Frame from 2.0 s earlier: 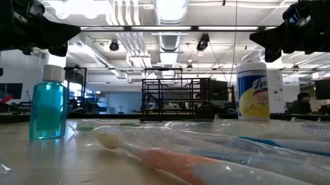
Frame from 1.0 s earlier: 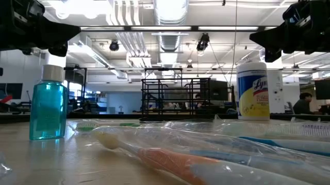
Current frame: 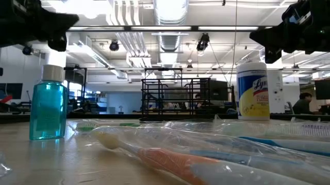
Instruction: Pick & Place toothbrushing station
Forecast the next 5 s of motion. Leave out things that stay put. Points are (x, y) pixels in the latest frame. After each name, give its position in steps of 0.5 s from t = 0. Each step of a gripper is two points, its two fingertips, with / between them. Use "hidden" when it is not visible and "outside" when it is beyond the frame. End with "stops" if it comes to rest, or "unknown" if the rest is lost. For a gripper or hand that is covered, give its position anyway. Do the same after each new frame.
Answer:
teal mouthwash bottle: (49, 104) (49, 104) (49, 104) (49, 104) (49, 104) (49, 104) (49, 104) (49, 104) (54, 97) (65, 80) (76, 63)
robot's left gripper: (75, 15)/(75, 15) outside (106, 15)/(106, 15) (90, 34)/(91, 32) (63, 49)/(66, 40) (63, 55)/(67, 38) (57, 68)/(60, 55) (51, 75)/(51, 64) (53, 79)/(52, 70) (55, 77)/(53, 73) (72, 56)/(70, 50)
robot's right gripper: (250, 35)/(250, 35) (249, 34)/(249, 34) (249, 41)/(249, 41) stops

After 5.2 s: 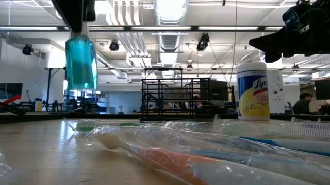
teal mouthwash bottle: (81, 57) (77, 54) (74, 51) (110, 33) (155, 11) (163, 50) (168, 61) (171, 68) (172, 81) (172, 97) (170, 101)
robot's left gripper: (81, 33)/(79, 26) (78, 12)/(76, 5) (61, 37)/(59, 29) outside outside (157, 41)/(156, 39) (163, 44)/(162, 43) (162, 58)/(161, 57) (168, 68)/(166, 67) (167, 86)/(165, 85) (168, 87)/(165, 87)

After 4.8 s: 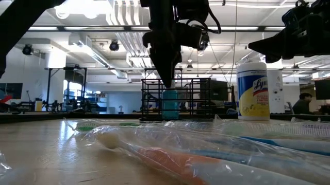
robot's left gripper: (167, 88)/(165, 88) (173, 80)/(171, 79) (171, 26)/(168, 19) outside (96, 20)/(96, 20) (86, 34)/(86, 34) (85, 23)/(85, 22) (85, 33)/(85, 32) (85, 33)/(85, 32) (83, 36)/(83, 35) (82, 38)/(81, 37)
robot's right gripper: (248, 46)/(248, 46) (248, 46)/(248, 46) (248, 46)/(248, 46) (248, 45)/(248, 45) (248, 34)/(248, 34) (249, 32)/(249, 32) (265, 19)/(265, 19) outside outside outside outside

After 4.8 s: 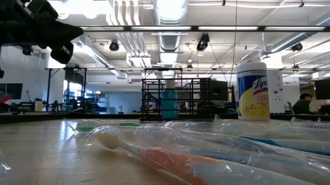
teal mouthwash bottle: hidden hidden hidden hidden hidden hidden hidden hidden (295, 9) (234, 25) (196, 37)
robot's left gripper: (82, 36)/(82, 36) (82, 38)/(81, 37) (82, 38)/(81, 37) (82, 39)/(81, 38) (81, 42)/(80, 41) (81, 42)/(80, 41) (81, 42)/(80, 41) (81, 42)/(80, 41) (81, 41)/(81, 40) (83, 43)/(82, 42) (85, 44)/(84, 43)
robot's right gripper: outside outside outside outside outside outside outside outside outside (236, 10)/(237, 13) (204, 26)/(202, 28)

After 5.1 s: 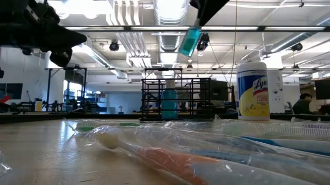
teal mouthwash bottle: (191, 39) (185, 46) (184, 54) (185, 59) (186, 64) (185, 73) (186, 83) (186, 90) (187, 93) (184, 98) (183, 100)
robot's left gripper: (85, 42)/(84, 41) (86, 38)/(85, 37) (86, 38)/(85, 37) (86, 39)/(85, 38) (85, 42)/(85, 41) (85, 43)/(85, 42) (85, 44)/(85, 43) (85, 44)/(85, 43) (86, 44)/(85, 43) (85, 47)/(84, 46) (86, 55)/(85, 54)
robot's right gripper: (200, 25)/(197, 26) (194, 32)/(190, 32) (192, 40)/(187, 40) (193, 42)/(187, 42) (193, 50)/(187, 49) (193, 55)/(187, 55) (193, 68)/(186, 68) (193, 75)/(186, 76) (193, 81)/(186, 81) (188, 81)/(182, 81) (190, 84)/(184, 84)

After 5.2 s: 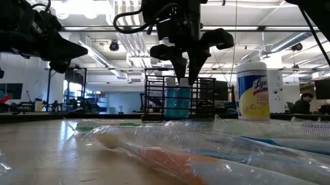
robot's left gripper: (86, 55)/(85, 54) (86, 54)/(85, 53) (87, 49)/(86, 48) (84, 64)/(84, 64) (98, 85)/(98, 85) (124, 104)/(124, 104) (138, 123)/(138, 123) (138, 123)/(138, 123) (139, 123)/(139, 123) (139, 123)/(139, 123) (139, 115)/(139, 115)
robot's right gripper: (191, 84)/(183, 84) (190, 74)/(181, 75) (188, 8)/(182, 13) (220, 34)/(220, 34) (239, 85)/(239, 85) (237, 116)/(237, 116) (231, 122)/(231, 122) (222, 129)/(222, 129) (216, 126)/(216, 126) (214, 126)/(214, 126) (221, 125)/(221, 125)

